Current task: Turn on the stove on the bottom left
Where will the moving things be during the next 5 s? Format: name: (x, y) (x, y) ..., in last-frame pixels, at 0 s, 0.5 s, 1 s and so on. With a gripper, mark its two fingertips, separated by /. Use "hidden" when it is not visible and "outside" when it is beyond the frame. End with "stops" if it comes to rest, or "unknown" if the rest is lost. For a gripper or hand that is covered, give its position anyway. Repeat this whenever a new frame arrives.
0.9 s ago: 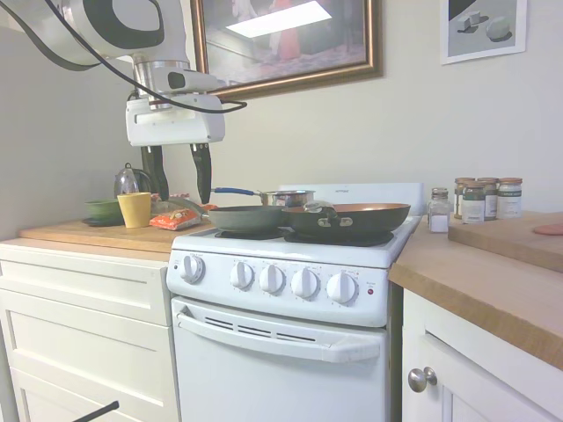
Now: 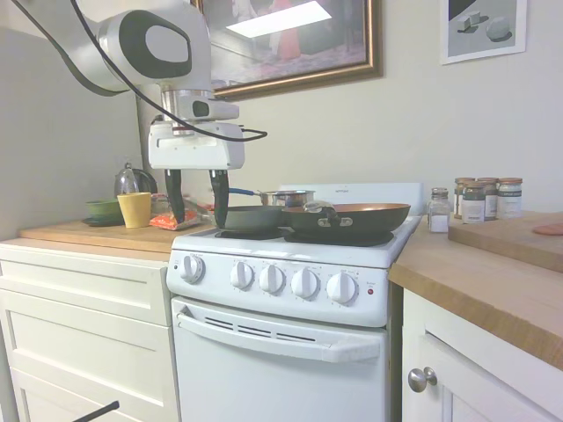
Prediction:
gripper: (217, 226)/(183, 220) (222, 243)/(189, 237) (219, 245)/(195, 241) (212, 245)/(200, 243) (204, 252)/(204, 252) (212, 264)/(212, 264) (218, 267)/(218, 267) (226, 270)/(226, 270) (230, 269)/(230, 269) (236, 270)/(236, 270) (237, 269)/(237, 269)

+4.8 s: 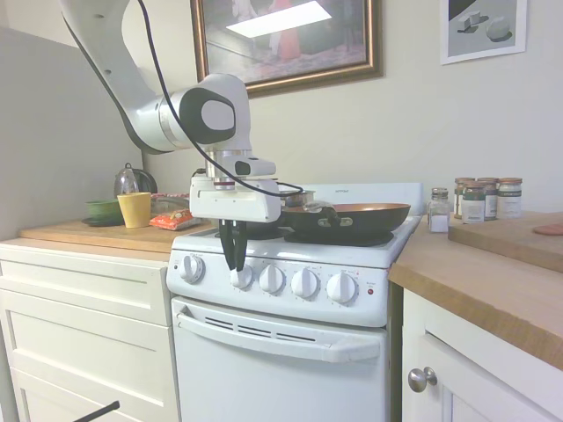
gripper: (236, 269)/(236, 269) (243, 269)/(243, 269) (244, 268)/(244, 268) (240, 267)/(240, 267) (233, 269)/(233, 269) (232, 275)/(232, 275) (232, 284)/(232, 284) (232, 285)/(232, 285) (225, 280)/(225, 280) (215, 265)/(215, 265) (200, 263)/(200, 263)

